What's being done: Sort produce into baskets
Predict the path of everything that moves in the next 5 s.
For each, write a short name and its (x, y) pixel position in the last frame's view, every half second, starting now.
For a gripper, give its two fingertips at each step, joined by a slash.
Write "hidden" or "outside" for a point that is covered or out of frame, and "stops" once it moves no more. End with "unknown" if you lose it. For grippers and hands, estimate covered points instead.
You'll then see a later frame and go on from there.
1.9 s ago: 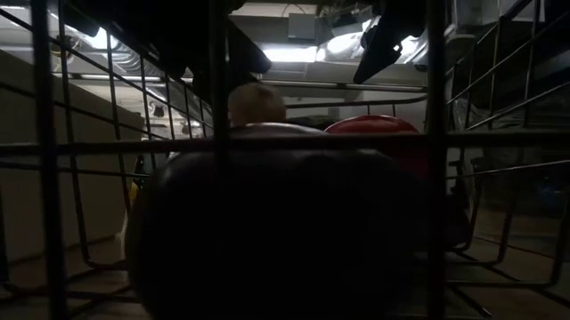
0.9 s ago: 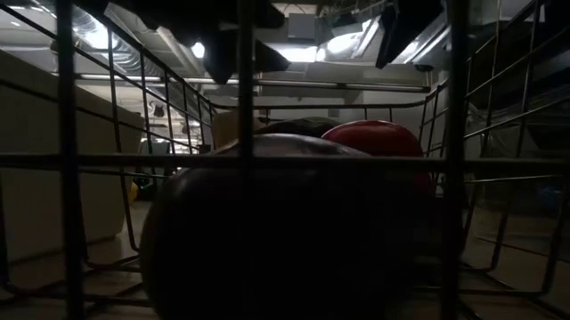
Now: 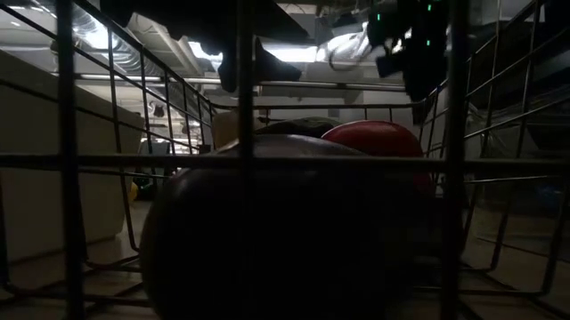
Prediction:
small red chili pepper: hidden hidden hidden hidden hidden hidden hidden hidden hidden (356, 116) (336, 92)
robot's left gripper: (302, 76)/(308, 42) (302, 77)/(308, 44) (302, 77)/(308, 44) (302, 77)/(308, 44) (302, 77)/(308, 44) (302, 77)/(308, 44) (303, 75)/(308, 43) (303, 85)/(312, 56) (308, 81)/(320, 53) (308, 83)/(320, 57) (308, 83)/(319, 59)
robot's right gripper: (418, 124)/(416, 126) (420, 163)/(423, 166) (429, 184)/(430, 187) (431, 201)/(434, 202) (430, 209)/(431, 209) (428, 208)/(429, 209) (413, 193)/(414, 199) (403, 179)/(403, 186) (374, 148)/(371, 158) (340, 116)/(335, 125) (318, 81)/(314, 89)

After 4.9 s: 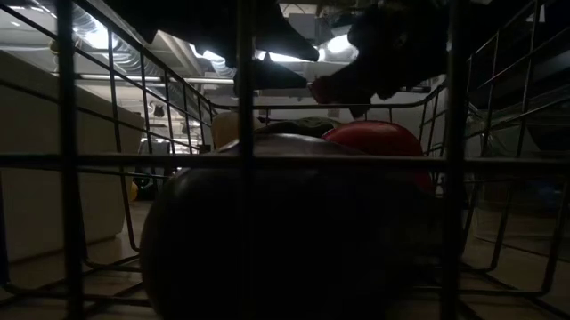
small red chili pepper: (337, 94) (333, 84) (333, 84) (333, 85) (333, 86) (323, 82) (271, 61) (220, 39) (189, 27) hidden hidden
robot's left gripper: (308, 83)/(319, 59) (309, 80)/(317, 62) (311, 77)/(317, 64) (315, 77)/(319, 69) (317, 73)/(317, 73) (316, 74)/(316, 74) (316, 74)/(316, 74) (277, 50)/(277, 50) (159, 25)/(159, 25) (71, 29)/(71, 29) (36, 113)/(36, 112)
robot's right gripper: (321, 86)/(317, 94) (316, 78)/(313, 85) (316, 77)/(312, 84) (317, 79)/(313, 86) (317, 79)/(313, 86) (318, 82)/(314, 90) (324, 82)/(314, 98) (325, 86)/(316, 103) stops

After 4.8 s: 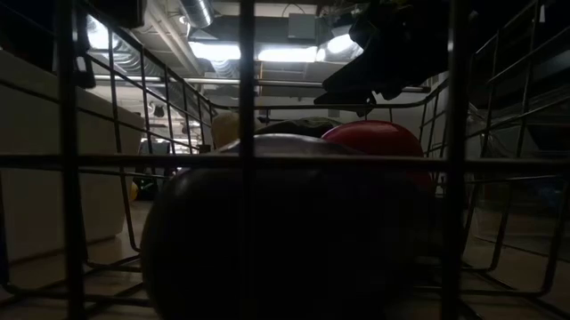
robot's left gripper: (38, 80)/(38, 79) (30, 167)/(27, 164) (43, 176)/(24, 160) outside (34, 71)/(12, 20) (112, 72)/(108, 47) (116, 118)/(110, 111) (106, 162)/(97, 159) (104, 190)/(92, 189) (108, 196)/(94, 198) (107, 212)/(93, 215)
robot's right gripper: (325, 86)/(316, 103) (327, 89)/(317, 106) (328, 92)/(319, 109) (328, 92)/(319, 109) (328, 92)/(319, 109) (327, 91)/(318, 108) (344, 91)/(335, 98) (388, 84)/(374, 90) (407, 103)/(398, 109) (401, 130)/(397, 135) (399, 128)/(395, 133)

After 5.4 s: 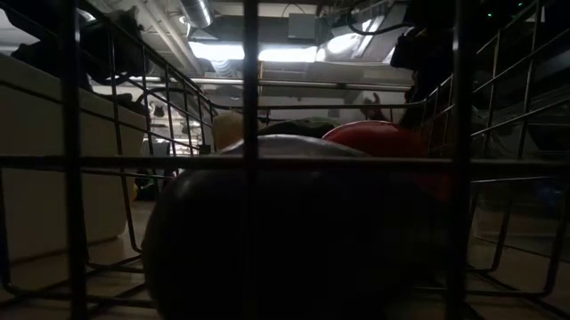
yellow banana: hidden hidden (134, 84) (73, 60) hidden hidden hidden hidden hidden hidden hidden
robot's left gripper: (102, 214)/(98, 214) (150, 151)/(147, 149) (149, 90)/(146, 83) (74, 82)/(65, 68) (49, 154)/(35, 143) (51, 156)/(36, 145) (59, 162)/(30, 139) (48, 144)/(7, 107) (157, 54)/(143, 12) (173, 111)/(176, 96) (109, 154)/(120, 155)

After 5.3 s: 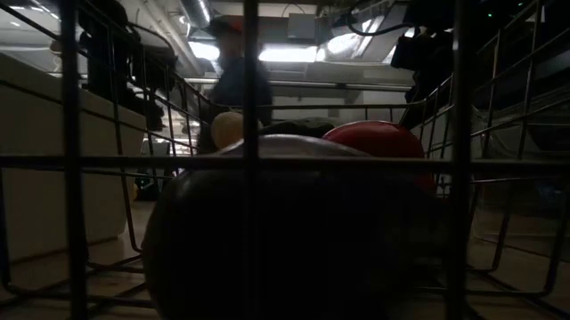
pale green pear: hidden hidden hidden hidden hidden hidden hidden (135, 130) (82, 93) (28, 56) hidden
robot's left gripper: (103, 169)/(117, 171) (93, 186)/(109, 188) (97, 194)/(114, 196) (94, 197)/(106, 198) (96, 197)/(105, 198) (100, 200)/(108, 200) (103, 200)/(109, 197) (117, 179)/(122, 172) (141, 113)/(145, 102) outside outside

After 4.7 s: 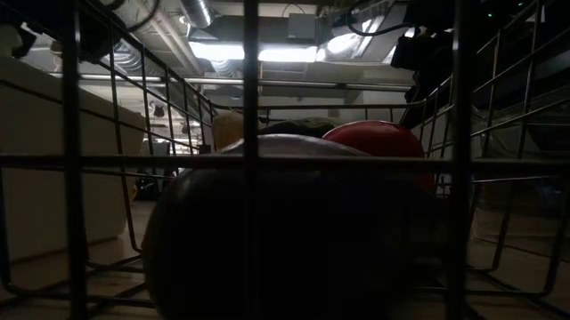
robot's left gripper: outside outside outside outside outside outside (182, 24)/outside (181, 92)/(183, 71) (166, 137)/(166, 122) (194, 170)/(189, 162) (197, 202)/(192, 199)

